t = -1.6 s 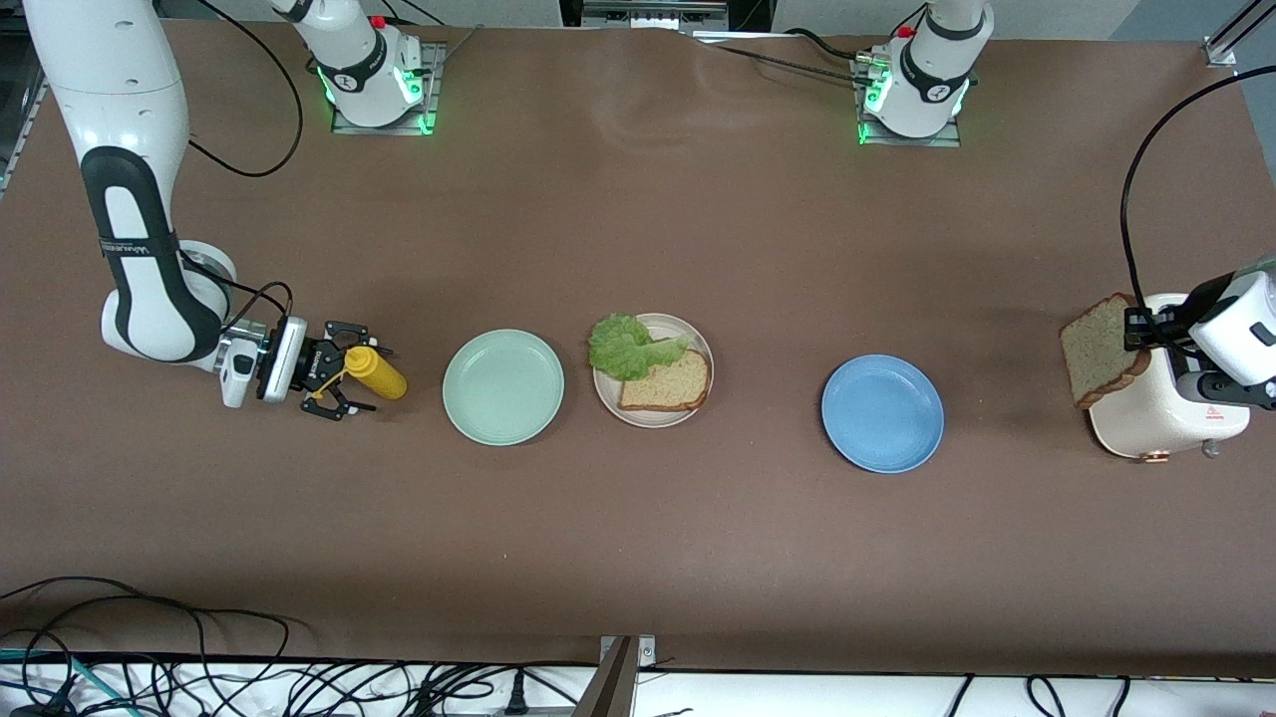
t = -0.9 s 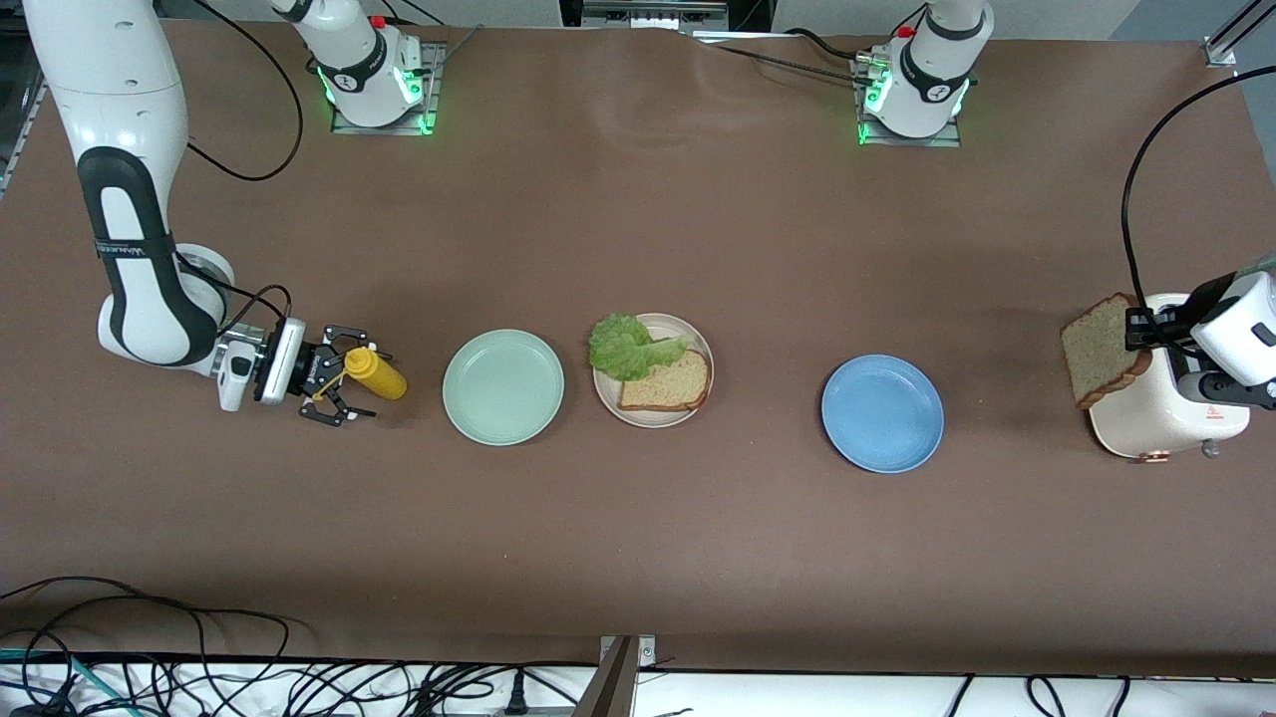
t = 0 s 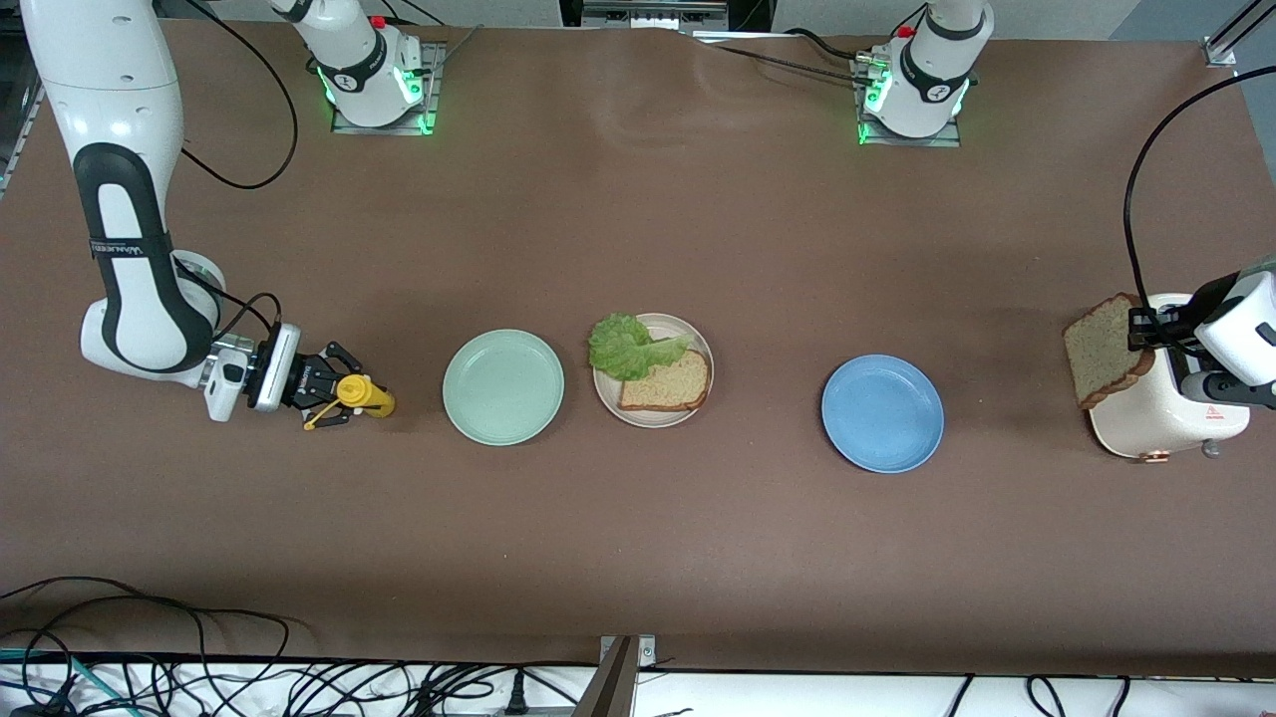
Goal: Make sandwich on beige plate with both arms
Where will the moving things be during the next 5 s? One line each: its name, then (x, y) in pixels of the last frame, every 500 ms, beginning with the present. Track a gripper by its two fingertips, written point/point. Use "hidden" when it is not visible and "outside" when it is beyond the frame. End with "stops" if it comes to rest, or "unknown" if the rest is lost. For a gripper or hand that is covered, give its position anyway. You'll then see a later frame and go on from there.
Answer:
yellow mustard bottle: (363, 394) (374, 394) (387, 394) (422, 390) (457, 387) (529, 372) hidden (550, 347) (551, 343) (551, 338) (552, 333)
slice of bread: (1107, 349) (1103, 350) (1101, 351) (1108, 351) (1114, 351) (1134, 351) stops
robot's left gripper: (1132, 341)/(1138, 342) (1135, 342)/(1142, 343) (1131, 342)/(1137, 343) (1136, 341)/(1142, 342) (1145, 341)/(1151, 341) (1176, 341)/(1183, 341) stops
robot's right gripper: (380, 406)/(384, 390) (373, 403)/(375, 395) (402, 400)/(403, 395) (418, 401)/(419, 395) (450, 388)/(451, 382) (512, 372)/(514, 366) (553, 361)/(554, 355) (558, 345)/(558, 339) (556, 336)/(556, 331) (556, 333)/(556, 328) (551, 324)/(550, 319)

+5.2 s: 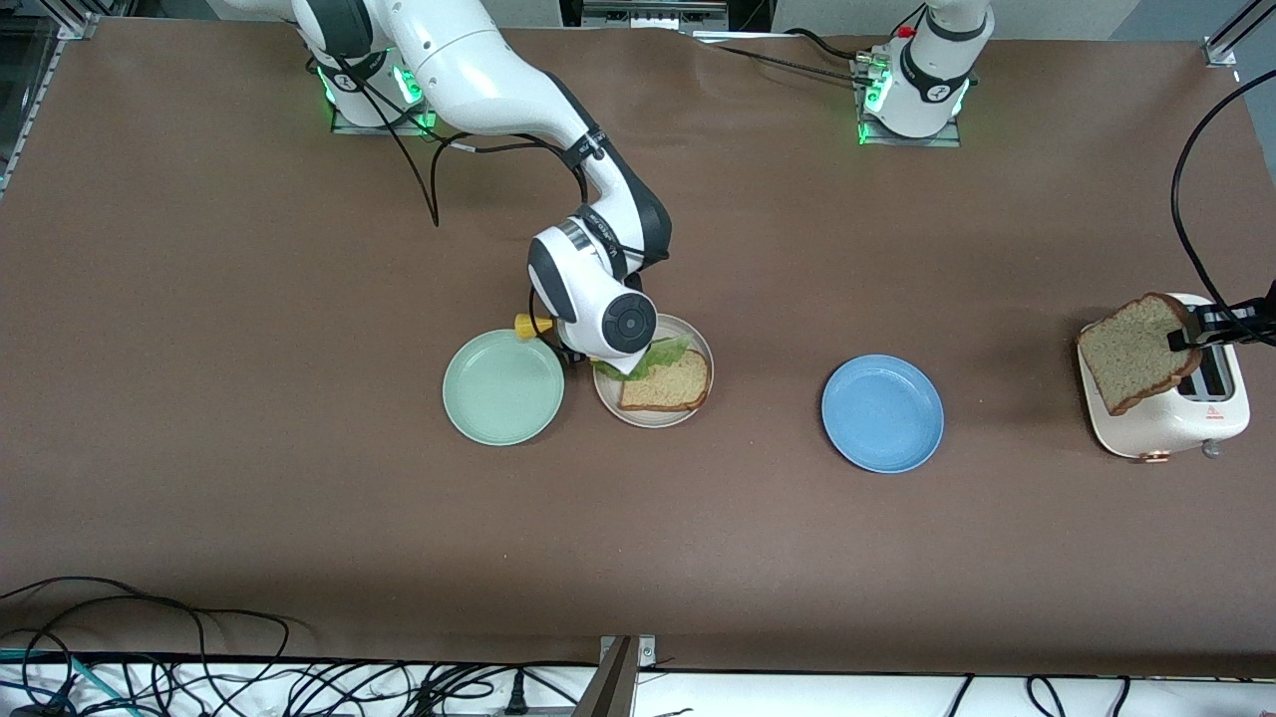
yellow mustard bottle: (552, 331) (546, 334) (555, 329) (549, 329) (498, 341) (424, 354) (384, 365) (368, 367) (366, 369) (370, 374) (376, 376)
slice of bread: (1138, 353) (1137, 353) (1135, 353) (1133, 353) (1128, 354) (1123, 354) (1121, 354) (1120, 354) (1120, 354) (1118, 354) (1110, 352)
robot's left gripper: (1171, 342)/(1177, 342) (1169, 342)/(1175, 342) (1169, 342)/(1174, 342) (1166, 342)/(1172, 342) (1161, 343)/(1167, 343) (1154, 343)/(1160, 343) (1154, 343)/(1160, 344) (1152, 343)/(1158, 344) stops
robot's right gripper: (555, 323)/(554, 318) (555, 329)/(554, 323) (534, 336)/(534, 330) (513, 340)/(513, 334) (484, 341)/(484, 336) (408, 351)/(408, 345) (389, 373)/(390, 367) (373, 375)/(373, 370) (380, 377)/(380, 372) (381, 382)/(381, 377) (391, 383)/(391, 378)

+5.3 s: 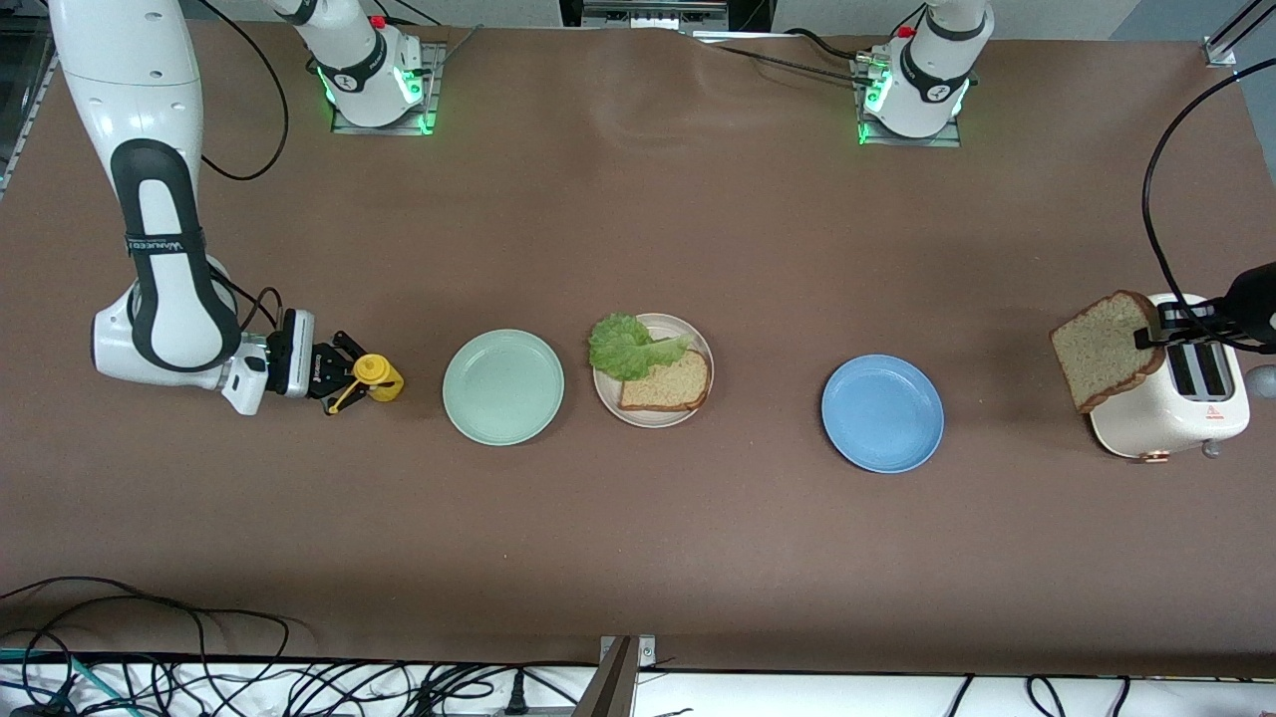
slice of bread: (1107, 349) (1096, 343) (1091, 341) (1091, 340) (1091, 338) (1091, 336) (1092, 335) (1088, 335) (1082, 335) (1075, 335) (988, 336)
robot's left gripper: (1136, 338)/(1142, 339) (1122, 333)/(1128, 333) (1120, 332)/(1126, 333) (1121, 332)/(1127, 332) (1118, 328)/(1124, 328) (1115, 327)/(1121, 328) (1121, 327)/(1127, 328) (1117, 327)/(1122, 328) (1114, 327)/(1119, 328) (1113, 327)/(1118, 327) (1018, 323)/(1024, 323)
robot's right gripper: (391, 381)/(392, 377) (387, 395)/(389, 361) (372, 406)/(377, 354) (350, 403)/(355, 349) (295, 389)/(303, 334) (260, 373)/(275, 318) (225, 358)/(252, 306) (225, 334)/(269, 296) (226, 286)/(289, 272) (180, 245)/(248, 245) (175, 224)/(247, 231)

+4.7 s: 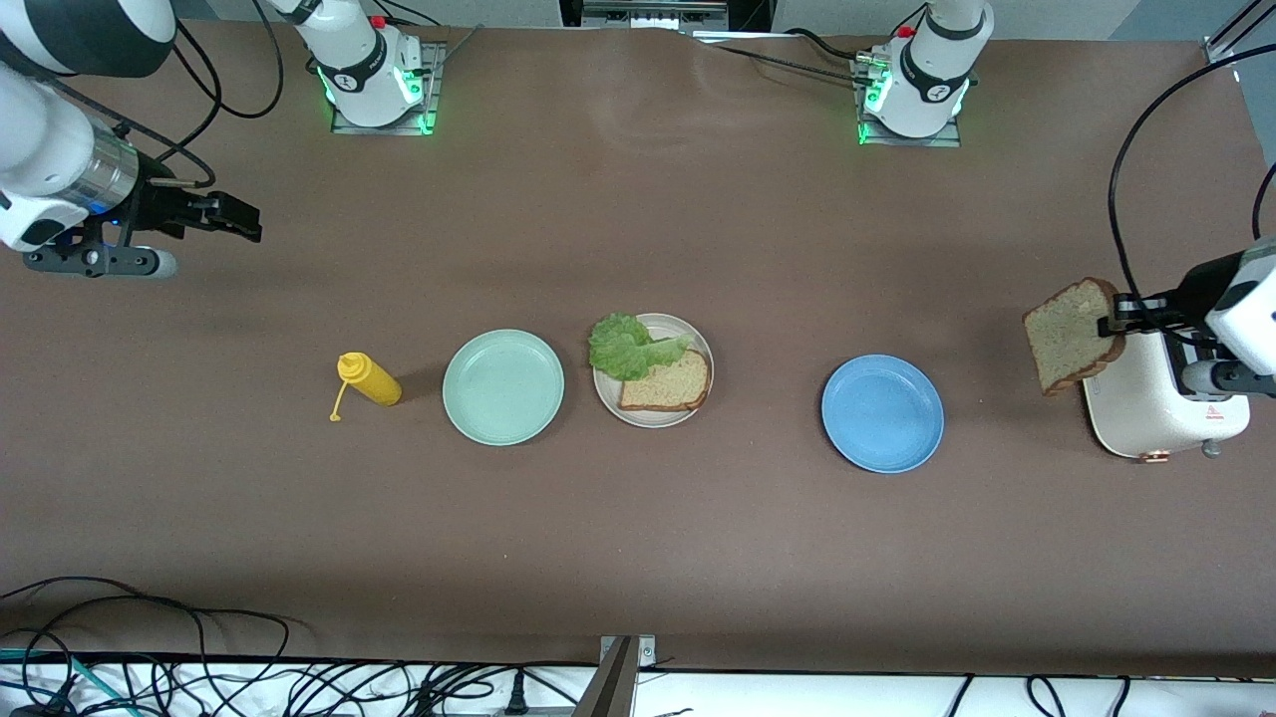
slice of bread: (1073, 335) (921, 337) (769, 339) (635, 340) (642, 337) (649, 333) (650, 336) (650, 341) stops
robot's left gripper: (1097, 327)/(1103, 327) (930, 317)/(936, 317) (757, 323)/(761, 324) (653, 341)/(657, 342) (664, 337)/(668, 338) (672, 335)/(676, 337) (659, 333)/(662, 334) (660, 346)/(676, 354) (704, 370)/(730, 392) (756, 395)/(785, 425) (823, 408)/(862, 444)
robot's right gripper: (184, 231)/(255, 234) (169, 224)/(243, 231) (135, 215)/(210, 225) (129, 214)/(204, 225) (127, 213)/(202, 224) (120, 214)/(195, 226) (108, 223)/(183, 237) (116, 227)/(189, 240) stops

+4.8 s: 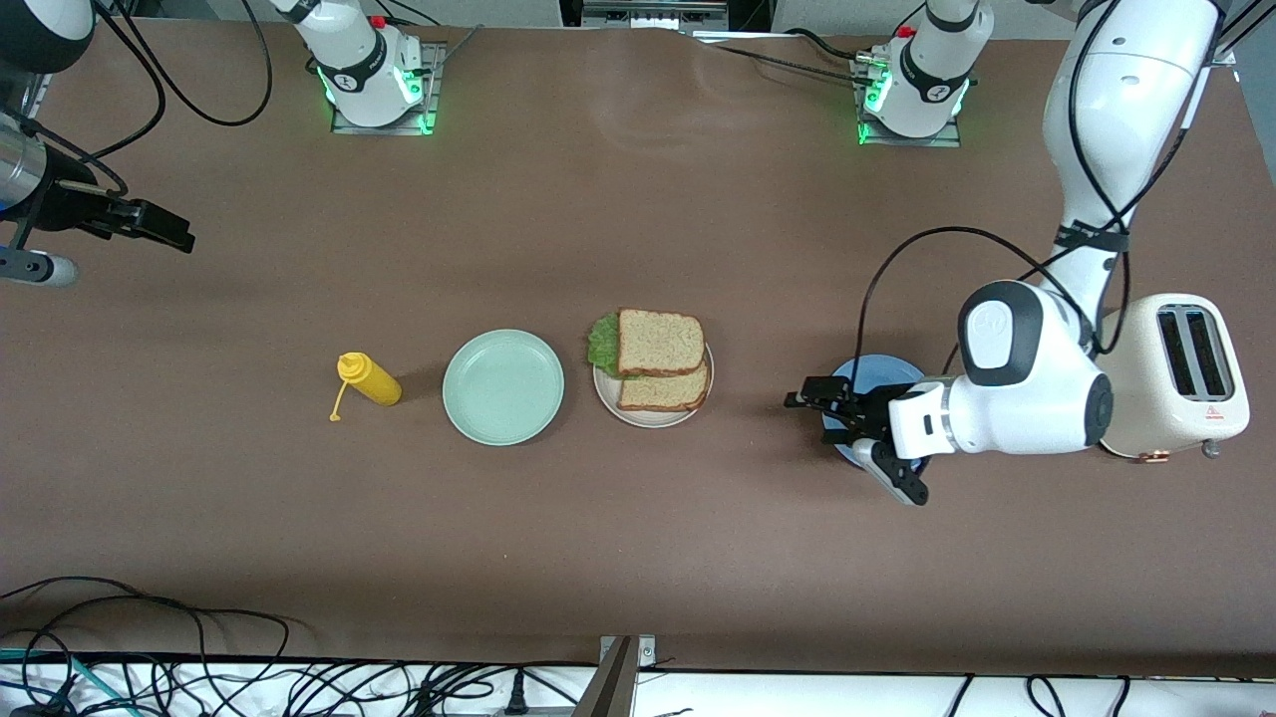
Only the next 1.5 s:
robot's left gripper: (790, 401)/(825, 435) (885, 418)/(929, 454) (1002, 370)/(1067, 402) (1015, 292)/(1092, 308)
robot's right gripper: (113, 233)/(187, 245) (136, 235)/(212, 243) stops

